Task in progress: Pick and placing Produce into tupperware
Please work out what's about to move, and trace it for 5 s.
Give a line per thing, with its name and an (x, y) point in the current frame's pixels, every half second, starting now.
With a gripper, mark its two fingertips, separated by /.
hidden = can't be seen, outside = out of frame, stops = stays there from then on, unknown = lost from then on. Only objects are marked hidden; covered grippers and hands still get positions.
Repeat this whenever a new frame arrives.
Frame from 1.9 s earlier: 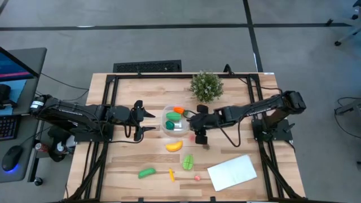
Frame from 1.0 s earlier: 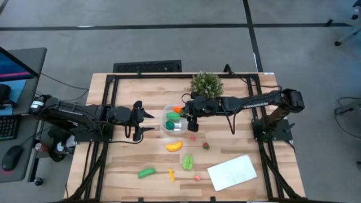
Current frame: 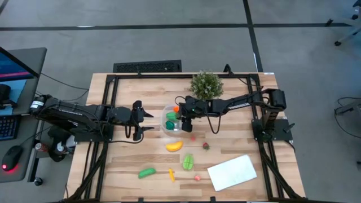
red toy strawberry: (179, 116) (183, 125) stops
robot's left gripper: (154, 117)/(154, 127) (154, 117)/(154, 127) (154, 120)/(154, 130) (152, 139)/(150, 147) (148, 149)/(147, 158) (145, 152)/(145, 162) (147, 160)/(147, 170) (149, 169)/(149, 179) (147, 168)/(148, 178) (147, 168)/(147, 174) (147, 168)/(147, 174)
robot's right gripper: (177, 118)/(177, 113) (177, 121)/(178, 114) (187, 131)/(186, 122) (204, 141)/(203, 133) (210, 141)/(210, 132) (216, 139)/(217, 132) stops

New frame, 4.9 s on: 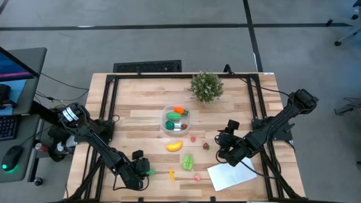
green toy cucumber: (147, 173) (150, 167) (158, 155) (165, 136) hidden hidden hidden hidden hidden hidden (173, 112)
robot's left gripper: (147, 168)/(147, 174) (150, 165)/(150, 170) (159, 150)/(159, 155) (166, 130)/(167, 135) (171, 116)/(171, 120) (175, 109)/(175, 114) (177, 107)/(177, 112) (178, 107)/(178, 112) (179, 107)/(178, 114) (170, 116)/(169, 124) (157, 125)/(155, 134)
robot's right gripper: (216, 138)/(218, 131) (216, 138)/(218, 131) (216, 138)/(218, 131) (216, 138)/(218, 131) (217, 137)/(219, 131) (217, 137)/(219, 131) (217, 137)/(219, 131) (217, 137)/(219, 131) (217, 137)/(219, 131) (215, 150)/(216, 143) (208, 149)/(212, 140)

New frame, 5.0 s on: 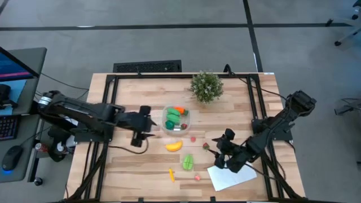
robot's left gripper: (157, 125)/(155, 134) (148, 124)/(147, 133) stops
robot's right gripper: (208, 149)/(212, 140) (202, 148)/(207, 141) (201, 148)/(206, 142) (202, 147)/(205, 143) (202, 147)/(206, 141) (202, 147)/(205, 142) (202, 147)/(204, 143) stops

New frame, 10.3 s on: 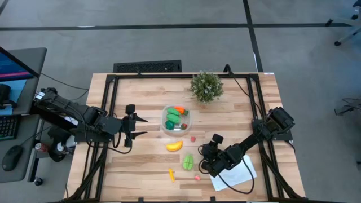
robot's right gripper: (202, 151)/(204, 145) (202, 151)/(204, 145) (202, 150)/(204, 146) (201, 151)/(203, 146) (199, 149)/(200, 145) (193, 146)/(194, 141) (189, 137)/(190, 132) (186, 120)/(187, 115) (181, 116)/(181, 111) (178, 119)/(178, 113) (178, 119)/(179, 114)

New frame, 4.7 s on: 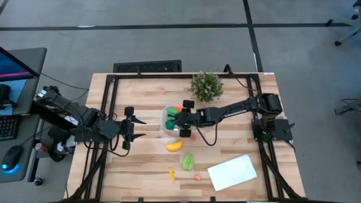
robot's left gripper: (147, 124)/(146, 134) (147, 124)/(146, 134) (147, 124)/(146, 134) (147, 128)/(145, 137) (153, 131)/(152, 140) (165, 139)/(163, 148) (172, 142)/(172, 151) stops
robot's right gripper: (178, 119)/(178, 114) (178, 119)/(179, 114) (178, 120)/(179, 114) (182, 127)/(182, 121) (188, 137)/(187, 130) (205, 143)/(206, 136) (221, 148)/(223, 141) stops

